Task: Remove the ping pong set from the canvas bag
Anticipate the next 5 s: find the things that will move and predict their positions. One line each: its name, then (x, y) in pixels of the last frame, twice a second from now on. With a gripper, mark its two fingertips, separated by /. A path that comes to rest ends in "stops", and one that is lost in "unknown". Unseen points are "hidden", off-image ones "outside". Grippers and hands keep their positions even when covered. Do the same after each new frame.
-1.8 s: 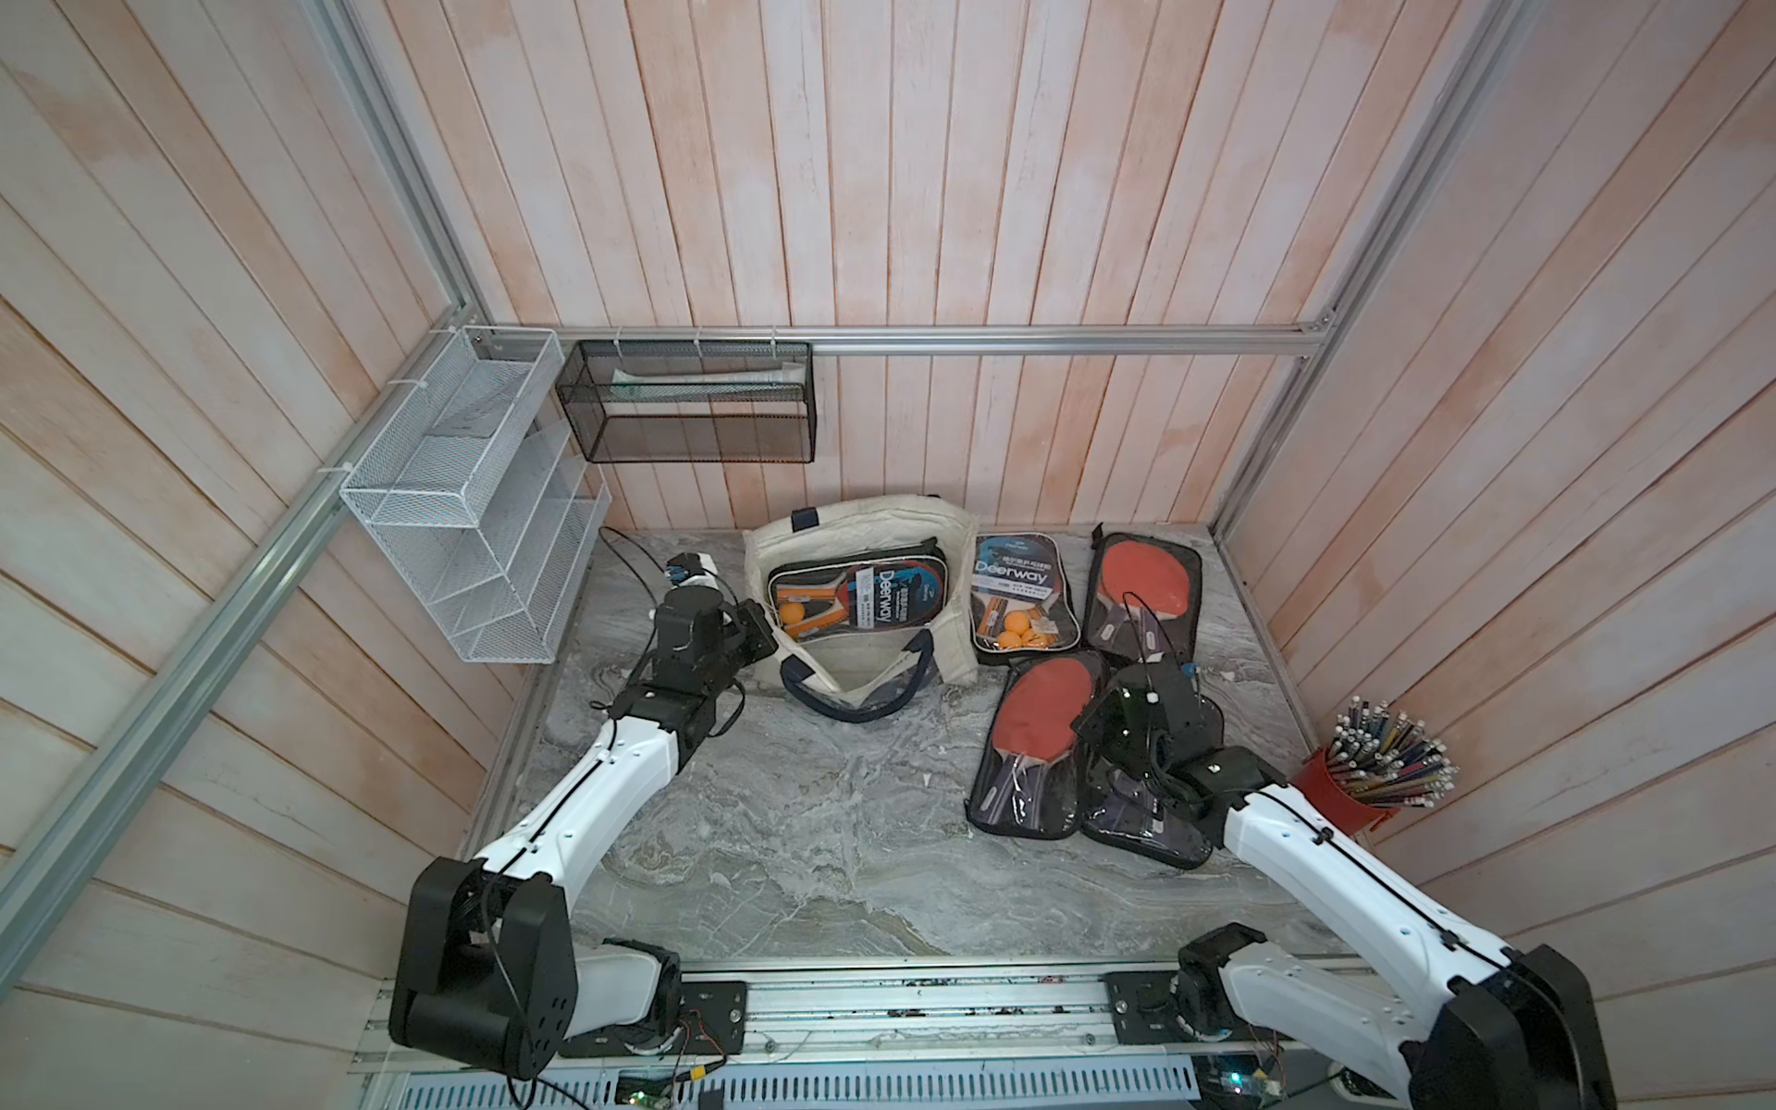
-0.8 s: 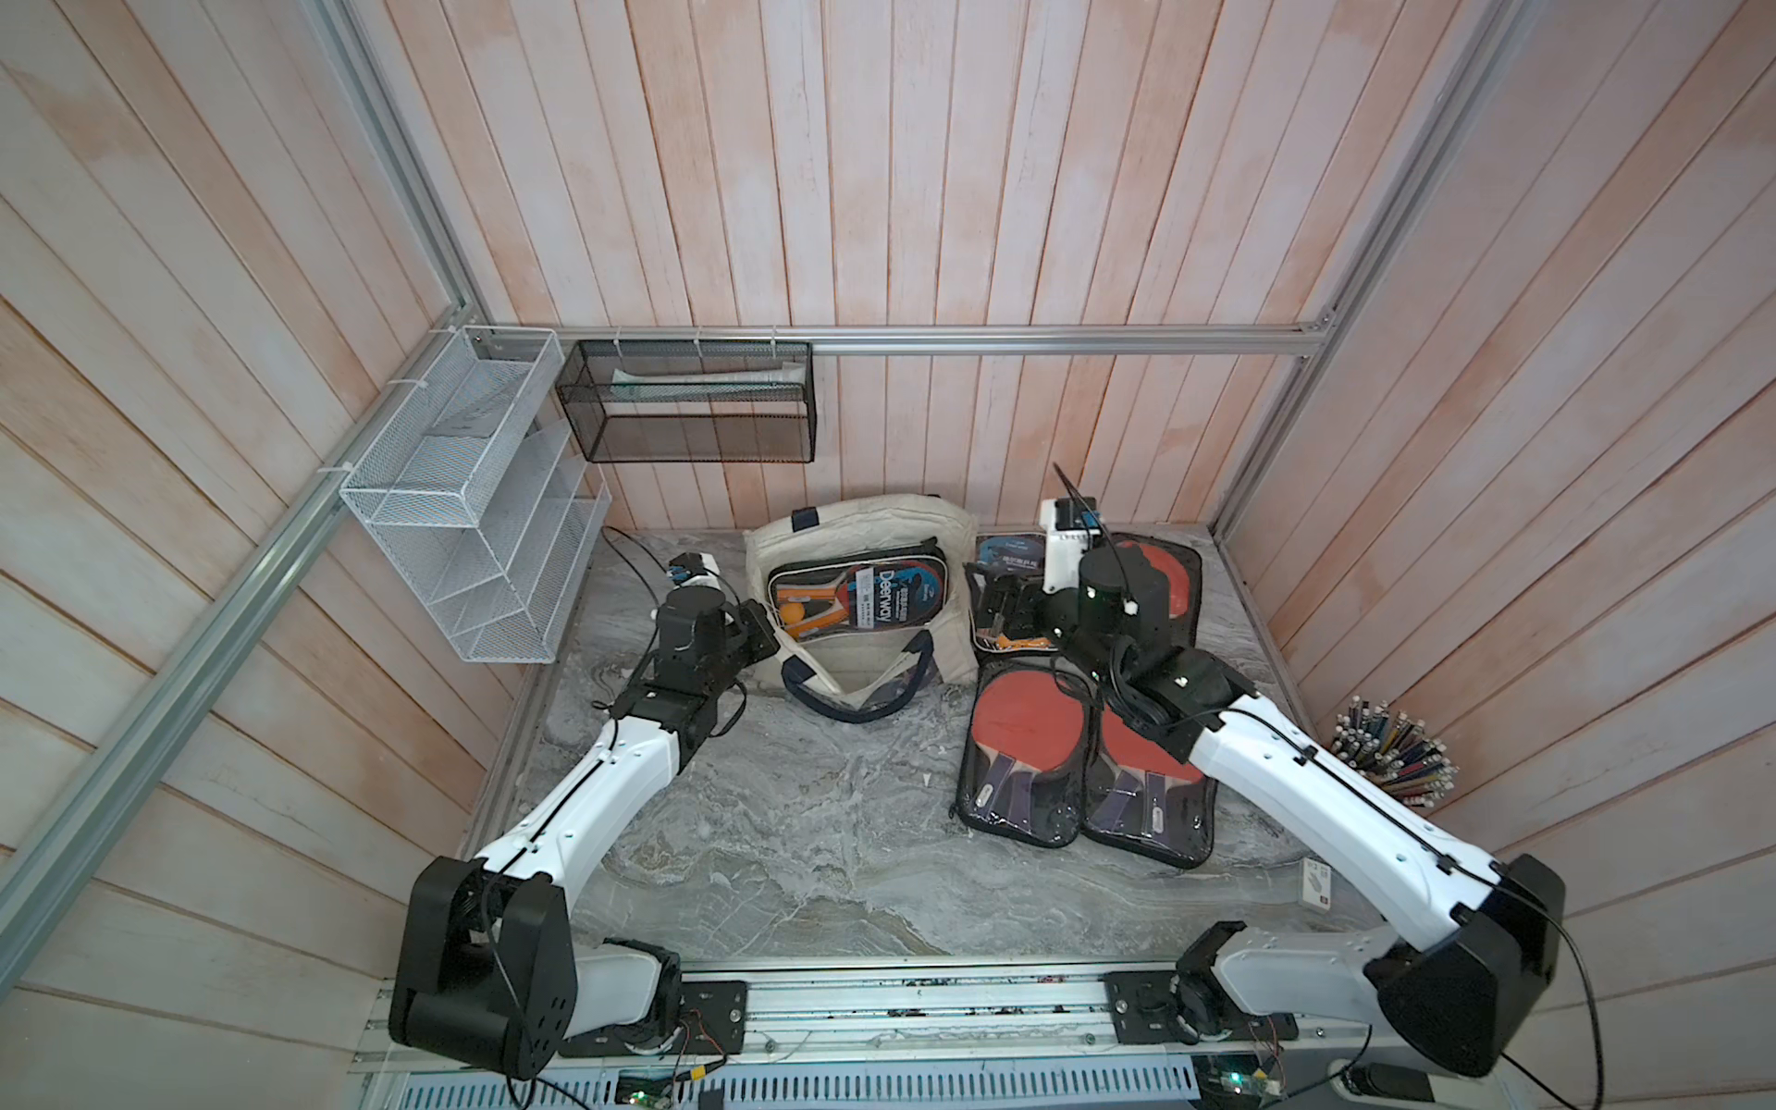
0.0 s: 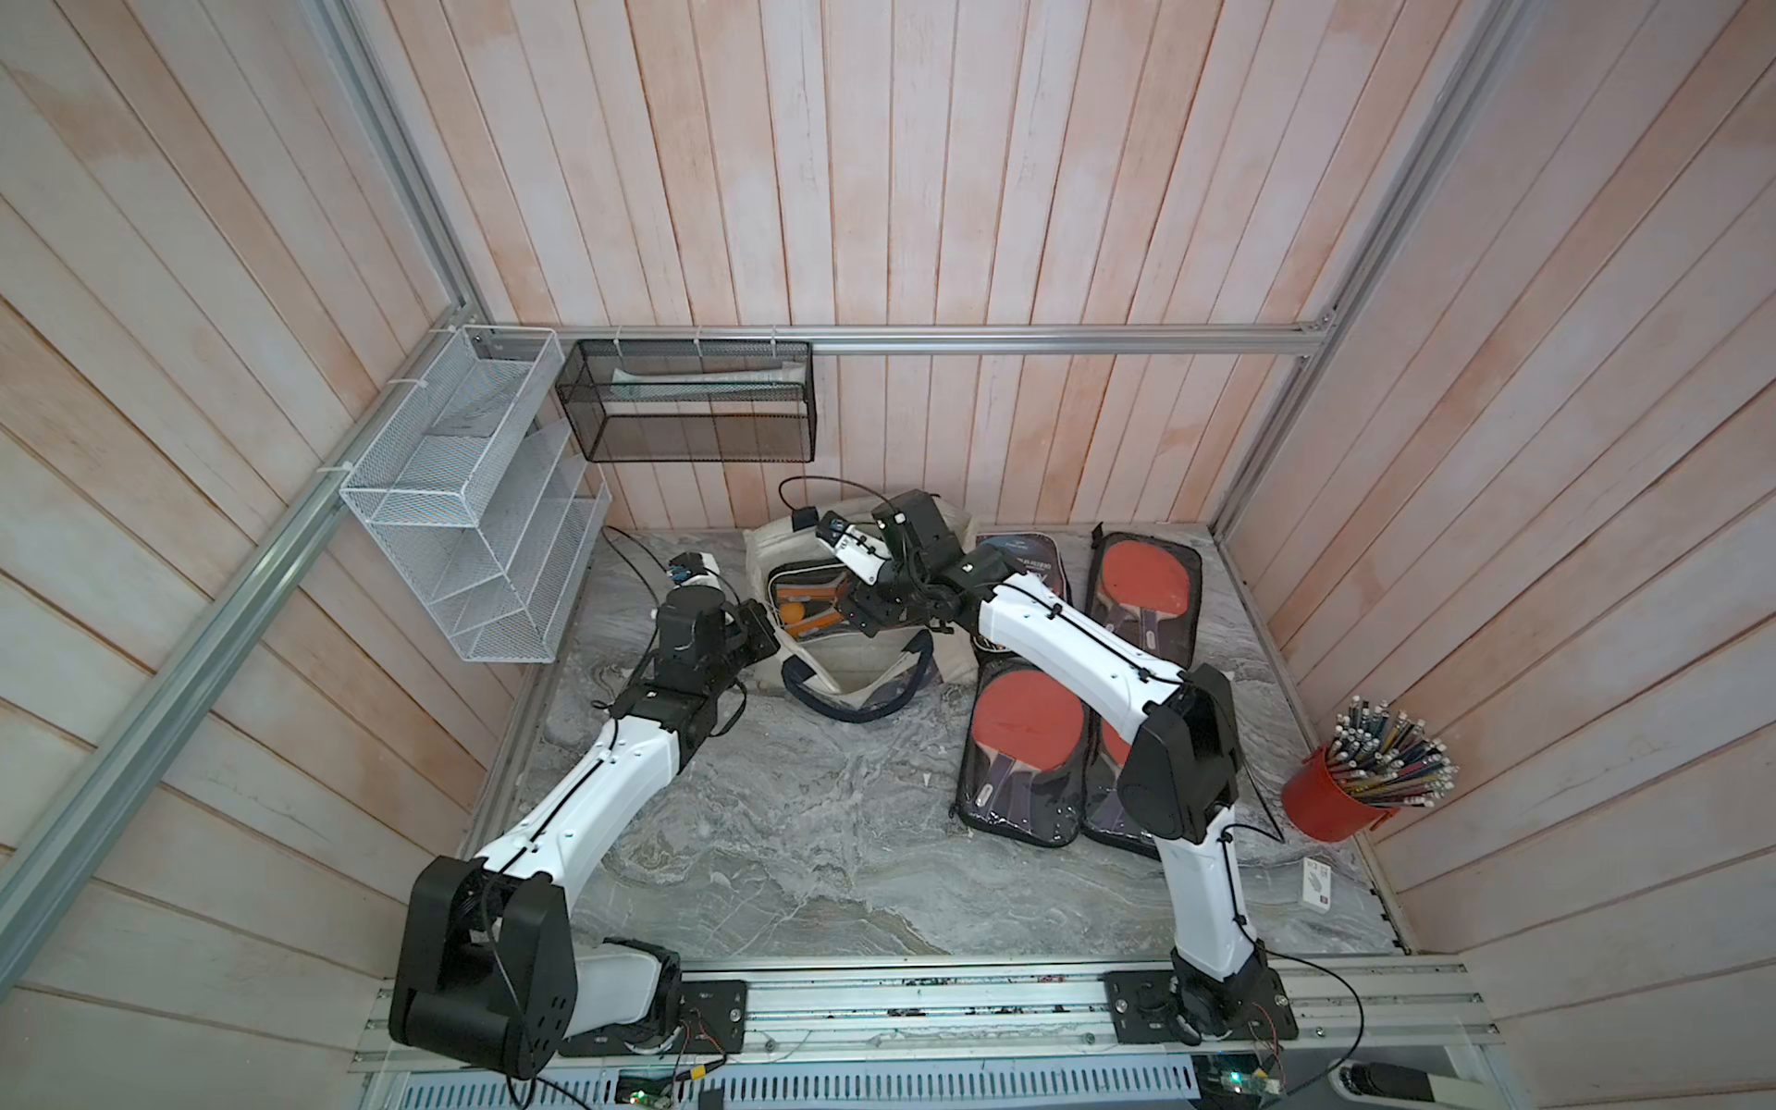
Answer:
clear Deerway ping pong set case: (857, 594) (857, 594) (855, 594) (848, 594) (845, 595) (848, 595) (849, 594) (849, 558) (852, 519) (871, 441) (925, 524)
left gripper: (763, 627)/(771, 641) (763, 627)/(771, 641) (763, 627)/(771, 641) (763, 629)/(771, 643) (763, 629)/(773, 644) (766, 607)/(786, 639) (763, 584)/(786, 627) (760, 580)/(783, 624) (760, 577)/(780, 622) (758, 577)/(777, 622) (738, 575)/(759, 620)
right gripper: (838, 616)/(855, 591) (835, 611)/(852, 588) (838, 608)/(855, 588) (842, 604)/(856, 588) (846, 603)/(859, 589) (852, 603)/(864, 591) (855, 602)/(866, 591) (863, 566)/(874, 555) (873, 532)/(884, 521) (921, 491)/(932, 475) (996, 582)/(1006, 562)

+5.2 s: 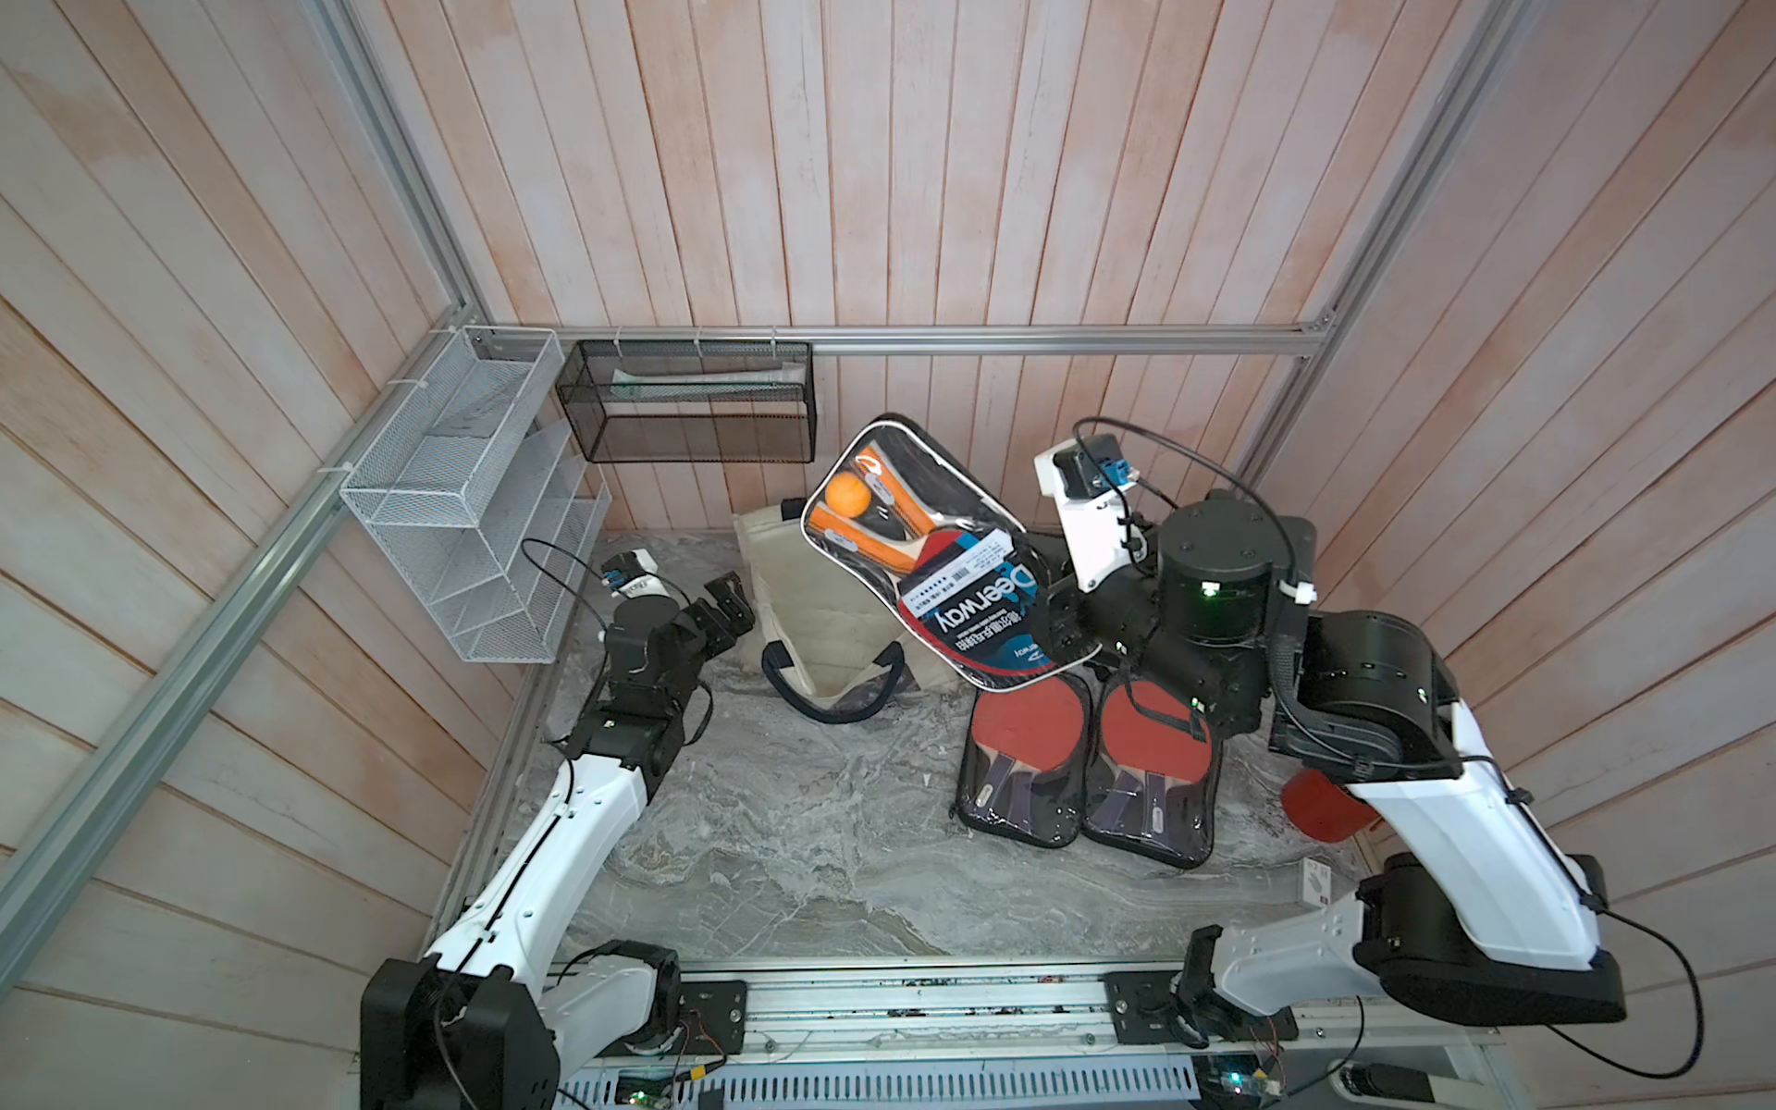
clear Deerway ping pong set case: (946, 558) (895, 735) (851, 819) (837, 821) (846, 852) (857, 813) stops
left gripper: (730, 574)/(752, 619) (696, 573)/(725, 621) (682, 575)/(713, 624) (680, 577)/(711, 622) (680, 577)/(710, 622) (683, 577)/(713, 622) (685, 577)/(713, 622) (681, 568)/(711, 617) (683, 570)/(713, 616) (685, 579)/(716, 624) (685, 599)/(718, 644)
right gripper: (1027, 619)/(1035, 597) (955, 769)/(967, 751) (889, 815)/(901, 803) (861, 804)/(875, 795) (888, 819)/(902, 810) (896, 788)/(910, 777) (891, 763)/(919, 735) (995, 698)/(993, 645) (1117, 629)/(1116, 577) (1139, 620)/(1146, 566) (1141, 635)/(1153, 584)

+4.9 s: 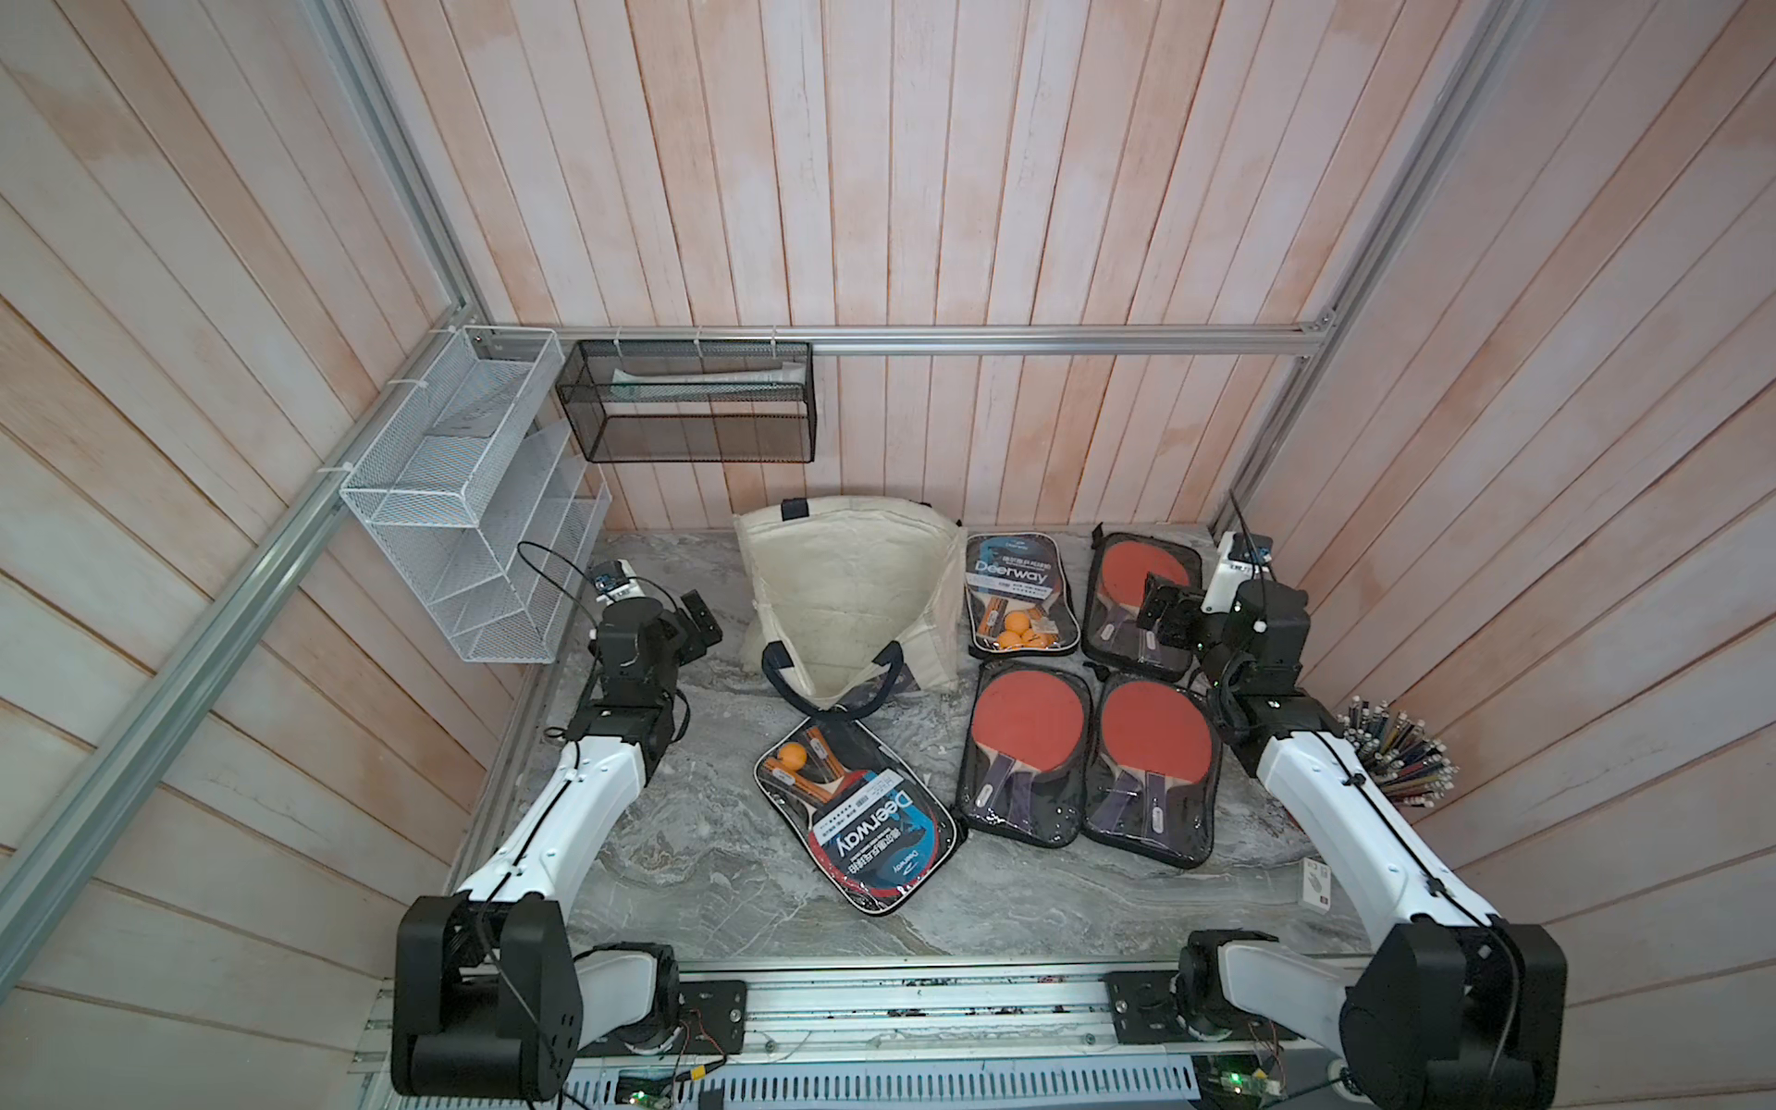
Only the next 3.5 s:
left gripper: (688, 591)/(721, 638) (674, 630)/(705, 669) (663, 660)/(697, 697) (655, 669)/(691, 680) (652, 669)/(705, 669) stops
right gripper: (1141, 627)/(1152, 574) (1143, 666)/(1160, 624) (1141, 708)/(1152, 669) (1127, 735)/(1143, 685) (1118, 724)/(1132, 674) stops

